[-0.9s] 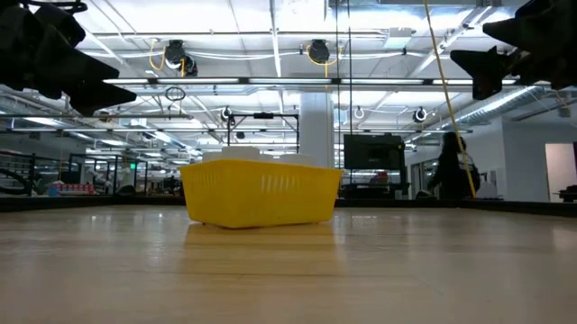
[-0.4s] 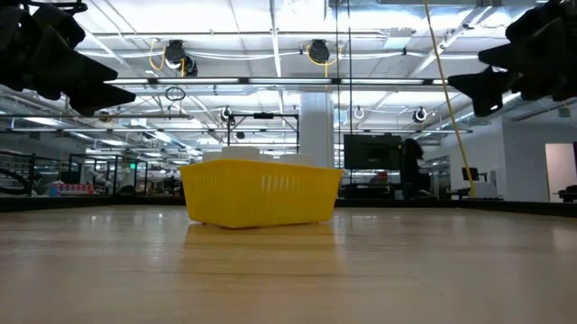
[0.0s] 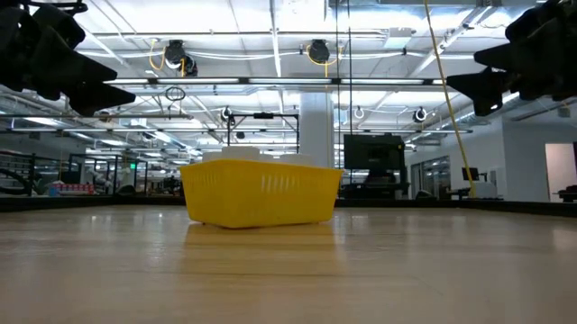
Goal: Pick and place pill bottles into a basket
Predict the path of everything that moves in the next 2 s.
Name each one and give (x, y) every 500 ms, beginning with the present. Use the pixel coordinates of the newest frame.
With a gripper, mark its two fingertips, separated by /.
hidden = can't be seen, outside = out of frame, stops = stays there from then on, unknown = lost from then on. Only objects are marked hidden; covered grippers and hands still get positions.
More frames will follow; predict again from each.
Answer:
robot's left gripper: (137, 97)/(118, 76) (136, 108)/(122, 87) stops

